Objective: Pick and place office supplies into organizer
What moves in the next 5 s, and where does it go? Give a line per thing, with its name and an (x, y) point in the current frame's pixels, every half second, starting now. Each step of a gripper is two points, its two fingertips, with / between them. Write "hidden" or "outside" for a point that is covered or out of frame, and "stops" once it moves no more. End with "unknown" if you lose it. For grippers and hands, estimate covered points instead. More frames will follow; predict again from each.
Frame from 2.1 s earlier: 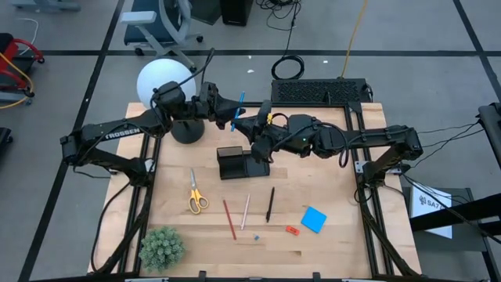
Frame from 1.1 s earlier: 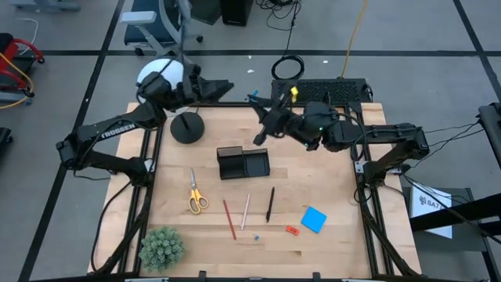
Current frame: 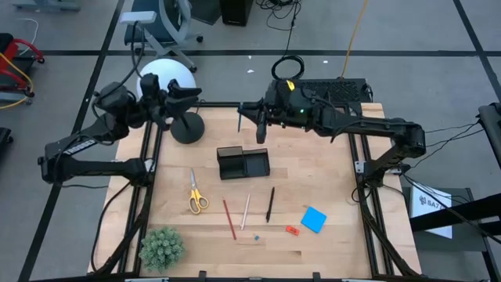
blue pen: (240, 118) (242, 131) (242, 138) (239, 141) (238, 144) (239, 146) (239, 146) (236, 147) (230, 153) (226, 158) (226, 158)
robot's left gripper: (201, 91)/(198, 98) (209, 103)/(209, 112) (220, 110)/(221, 119) (221, 110)/(221, 118) (221, 110)/(221, 118) (220, 109)/(220, 118) (220, 109)/(220, 118) (220, 109)/(220, 118) (220, 109)/(220, 118) (221, 111)/(220, 120) (222, 118)/(221, 127)
robot's right gripper: (238, 110)/(238, 109) (240, 123)/(241, 122) (239, 127)/(239, 126) (236, 131)/(236, 131) (234, 134)/(234, 133) (235, 136)/(235, 135) (235, 136)/(235, 135) (235, 136)/(235, 135) (233, 136)/(235, 130) (237, 130)/(239, 123) (252, 139)/(253, 133)

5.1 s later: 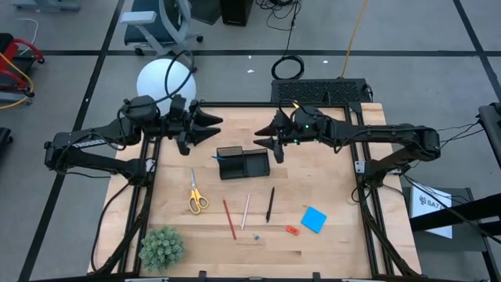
robot's left gripper: (222, 121)/(221, 130) (222, 149)/(219, 159) (222, 178)/(217, 189) (224, 194)/(217, 204) (226, 203)/(217, 211) (232, 205)/(223, 212) (232, 211)/(223, 217) (233, 218)/(224, 223) (231, 220)/(222, 225) (236, 218)/(227, 224) (237, 213)/(229, 219)
robot's right gripper: (253, 141)/(254, 135) (254, 141)/(255, 135) (255, 141)/(256, 134) (256, 141)/(257, 134) (262, 140)/(263, 133) (262, 141)/(263, 134) (262, 143)/(263, 136) stops

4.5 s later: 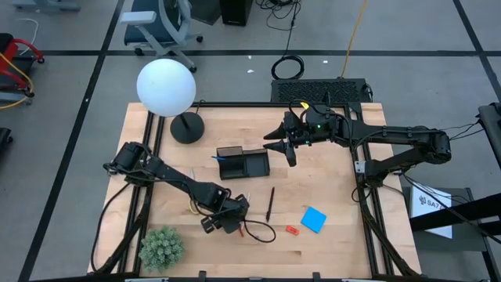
red pencil: (234, 219) (234, 219) (234, 219) (234, 219) (234, 218) (236, 218) (233, 215) (227, 214) (228, 207) (232, 197) (233, 185)
robot's left gripper: (236, 218)/(227, 224) (237, 213)/(229, 219) (234, 210)/(226, 216) (234, 211)/(225, 216) (233, 212)/(229, 215) (231, 213)/(231, 213) (230, 210)/(230, 210) (222, 211)/(222, 211) (224, 207)/(224, 207) (227, 196)/(227, 196) (228, 186)/(228, 186)
robot's right gripper: (263, 145)/(263, 138) (263, 145)/(263, 138) (263, 145)/(263, 138) (263, 145)/(264, 138) (263, 145)/(264, 138) (263, 145)/(264, 138) (263, 145)/(264, 138) (263, 145)/(264, 138) (263, 140)/(263, 134) (262, 129)/(262, 122) (262, 118)/(262, 112)

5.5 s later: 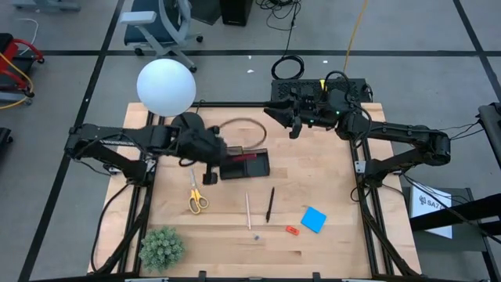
red pencil: (236, 158) (241, 136) (243, 125) (244, 121) (245, 119) (252, 122) (257, 123) stops
robot's left gripper: (233, 159)/(233, 159) (236, 135)/(236, 135) (240, 127)/(240, 127) (242, 125)/(242, 125) (243, 123)/(243, 123) (251, 126)/(251, 126) (255, 127)/(255, 127) (255, 125)/(255, 125) (255, 124)/(255, 125) (254, 121)/(256, 128) (249, 117)/(250, 125)
robot's right gripper: (264, 108)/(264, 103) (265, 104)/(266, 98) (265, 105)/(266, 96) (257, 112)/(258, 101) (252, 114)/(253, 104) (252, 113)/(254, 102) (252, 111)/(253, 104) stops

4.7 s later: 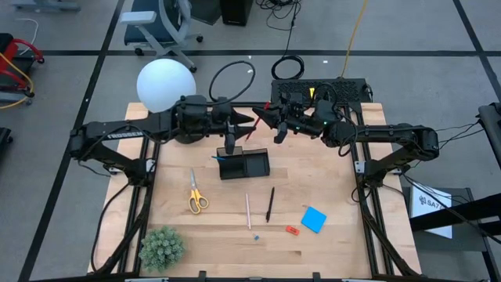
red pencil: (257, 121) (257, 122) (253, 126) (250, 129) (247, 133) (242, 139) (238, 145) (236, 147) (234, 149) (232, 151) (228, 155)
robot's left gripper: (253, 120)/(255, 128) (242, 113)/(244, 121) (229, 109)/(231, 117) stops
robot's right gripper: (253, 107)/(253, 107) (253, 108)/(253, 107) (252, 106)/(252, 106) (243, 117)/(243, 117) (236, 122)/(236, 122) (227, 129)/(227, 129) (227, 137)/(227, 137) (227, 140)/(227, 139) (227, 141)/(227, 139) (227, 142)/(228, 138) (228, 136)/(228, 131)

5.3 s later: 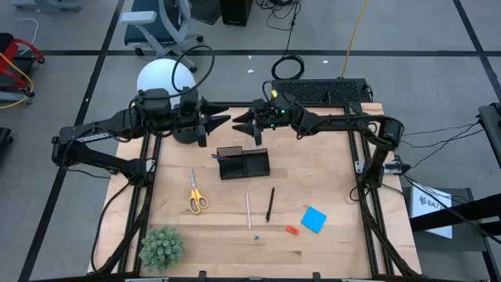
robot's left gripper: (228, 108)/(231, 116) (226, 109)/(228, 117) (214, 115)/(216, 124) (204, 150)/(203, 159) (190, 171)/(188, 180) (194, 191)/(190, 201) (192, 206)/(189, 215) (192, 204)/(189, 213) (194, 206)/(189, 214) (195, 210)/(189, 218) (198, 211)/(193, 218)
robot's right gripper: (232, 126)/(232, 120) (242, 117)/(243, 111) (254, 118)/(254, 111) (257, 122)/(258, 115) stops

